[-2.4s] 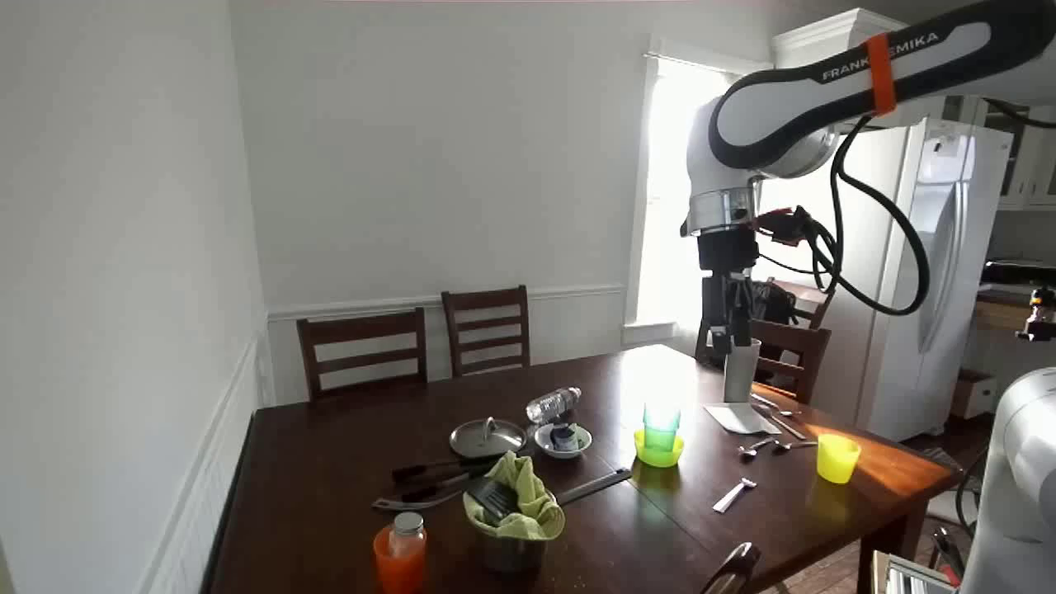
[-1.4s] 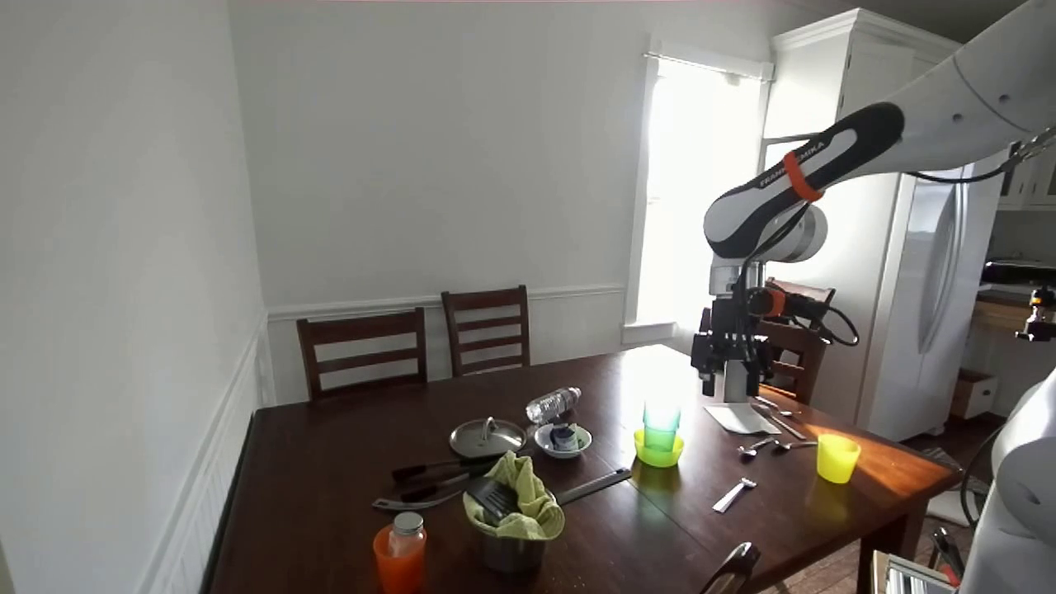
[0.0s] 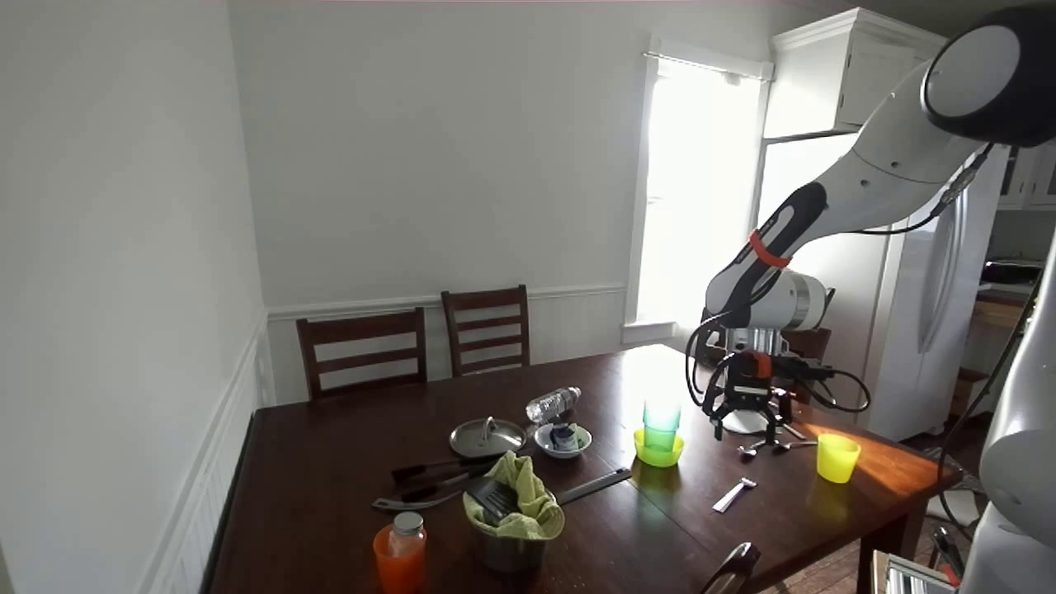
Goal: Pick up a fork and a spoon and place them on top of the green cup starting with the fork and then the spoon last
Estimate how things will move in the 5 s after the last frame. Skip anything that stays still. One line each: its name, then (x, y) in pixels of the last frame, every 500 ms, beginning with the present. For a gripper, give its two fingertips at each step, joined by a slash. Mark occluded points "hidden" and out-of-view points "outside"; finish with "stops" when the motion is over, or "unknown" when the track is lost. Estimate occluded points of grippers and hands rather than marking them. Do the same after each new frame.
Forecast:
silver fork: (734, 495) (734, 495) (734, 495) (734, 495) (734, 495) (739, 497) (744, 494) (740, 464) (737, 435) (733, 415) (719, 396)
gripper: (768, 443)/(720, 439) (781, 468)/(732, 458) (779, 480)/(732, 465) (774, 490)/(728, 474) (770, 498)/(730, 485) (757, 498)/(741, 492) (750, 494)/(745, 492) (742, 481)/(737, 479) (741, 433)/(736, 432) (739, 422)/(734, 420) (722, 396)/(717, 395)

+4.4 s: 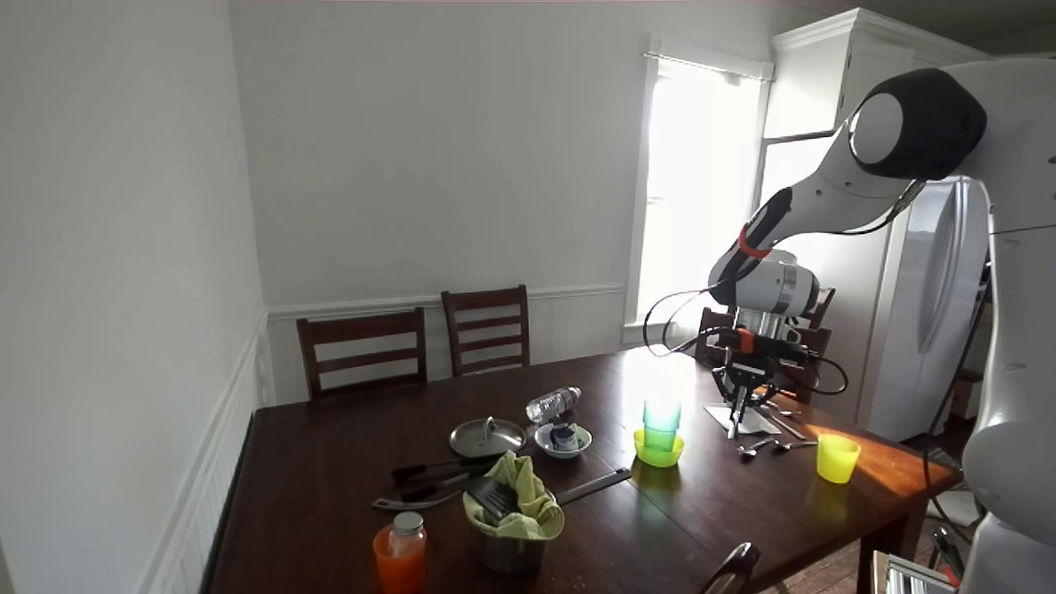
silver fork: (736, 419) (722, 400) (705, 390) (688, 393) (675, 394) (670, 396) stops
gripper: (739, 422)/(734, 420) (727, 405)/(722, 404) (706, 389)/(702, 387) (691, 397)/(686, 396) (678, 396)/(673, 394) (672, 398)/(668, 396) (671, 400)/(666, 399) (673, 402)/(663, 398) (682, 403)/(656, 394) stops

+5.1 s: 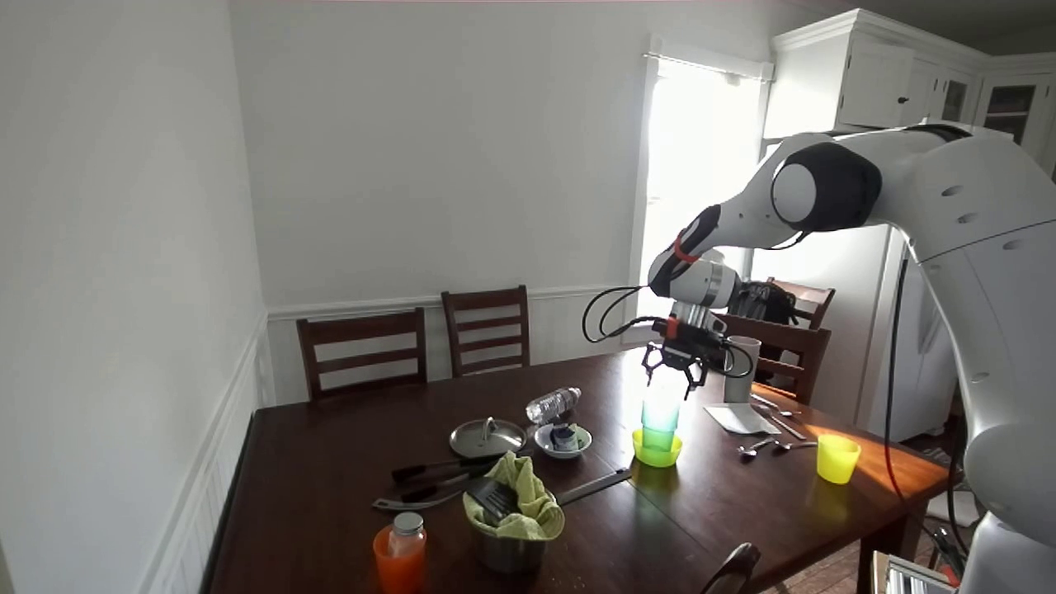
silver spoon: (756, 449) (756, 449) (756, 449) (756, 449) (756, 449) (756, 449) (756, 449) (756, 449) (754, 449) (750, 433) (738, 408)
gripper: (685, 399)/(651, 388) (700, 390)/(664, 377) (750, 392)/(713, 377) (757, 398)/(721, 383) (778, 429)/(742, 414) (790, 446)/(754, 432) (781, 447)/(746, 433) (769, 452)/(745, 442) (758, 449)/(752, 446) (753, 438)/(751, 437) (745, 411)/(743, 410)

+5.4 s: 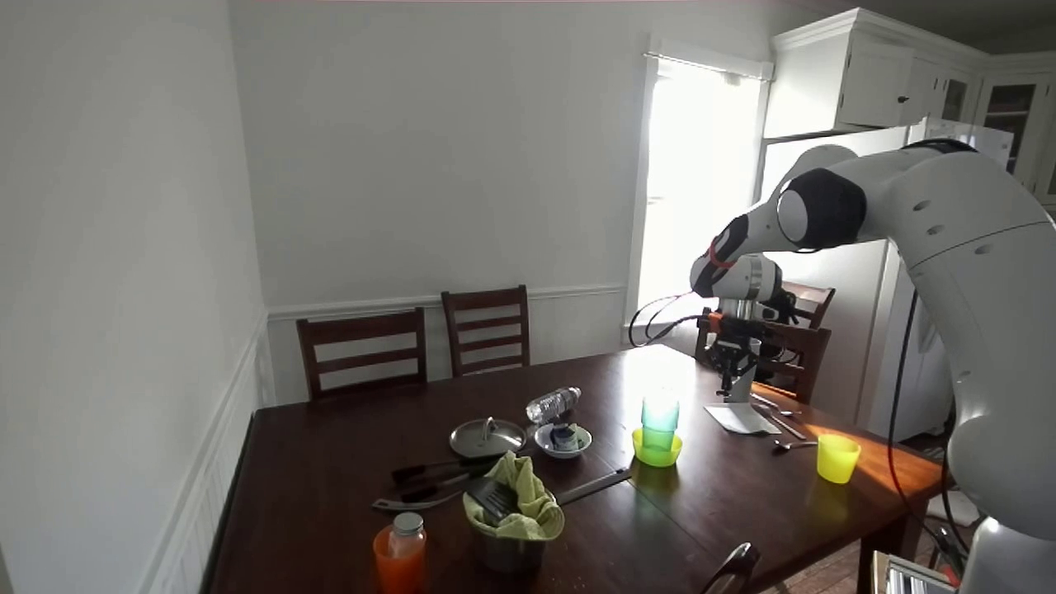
silver spoon: (728, 388) (700, 381) (673, 386) (664, 391) (657, 397) (658, 399) (658, 400) (658, 401) (658, 402) (658, 404) (655, 414)
gripper: (730, 390)/(727, 389) (700, 381)/(697, 381) (676, 385)/(673, 385) (662, 392)/(659, 391) (659, 396)/(656, 396) (661, 400)/(658, 400) (661, 401)/(658, 400) (660, 401)/(658, 401) (660, 402)/(657, 401) (663, 403)/(657, 402) (674, 402)/(648, 399)

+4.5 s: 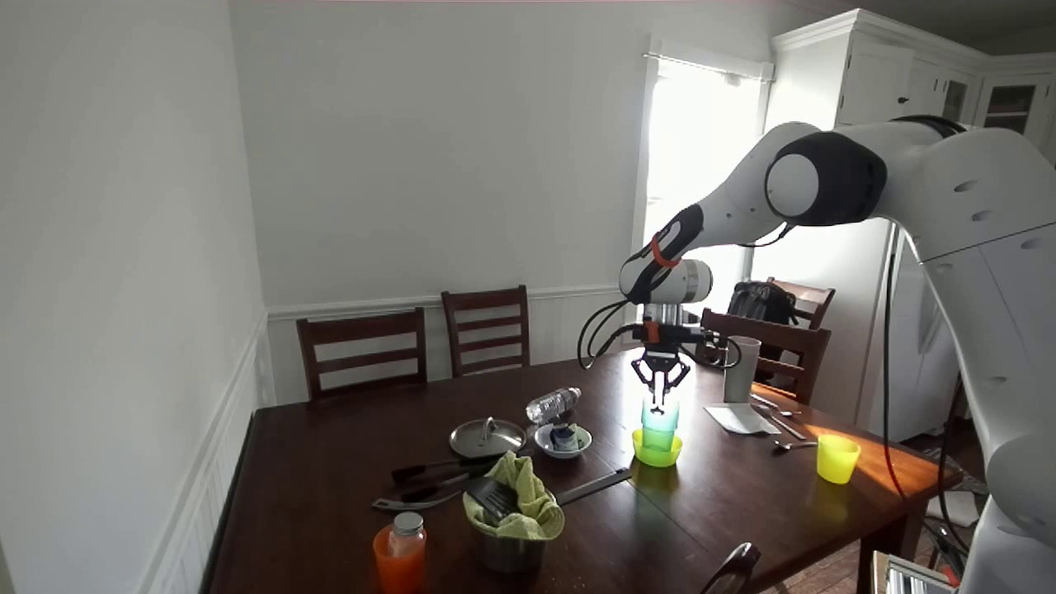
silver spoon: (658, 404) (654, 419) (645, 495) (645, 495) (645, 495) (645, 495) (645, 495) (642, 494) (640, 493) (639, 470) (638, 443)
gripper: (663, 403)/(656, 402) (675, 402)/(647, 399) (681, 399)/(642, 395) (684, 405)/(643, 400) (682, 429)/(640, 420) (670, 463)/(630, 448) (669, 494)/(629, 476) (657, 498)/(637, 488) (648, 487)/(644, 485) (648, 467)/(645, 465) (645, 437)/(641, 436)

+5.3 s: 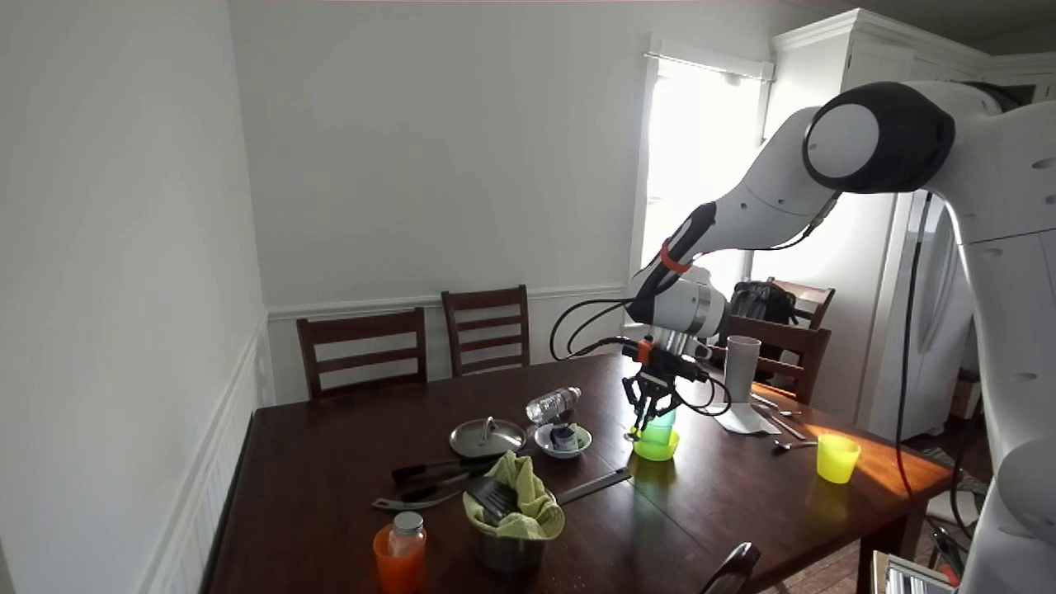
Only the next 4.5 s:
silver spoon: (637, 429) (630, 414) (629, 390) (633, 377) (639, 377) (651, 376) (654, 383) (655, 389) stops
gripper: (643, 429)/(639, 427) (634, 413)/(630, 411) (631, 387)/(628, 385) (639, 376)/(636, 374) (641, 380)/(638, 378) (654, 375)/(651, 373) (659, 382)/(655, 381) (659, 389)/(655, 387) stops

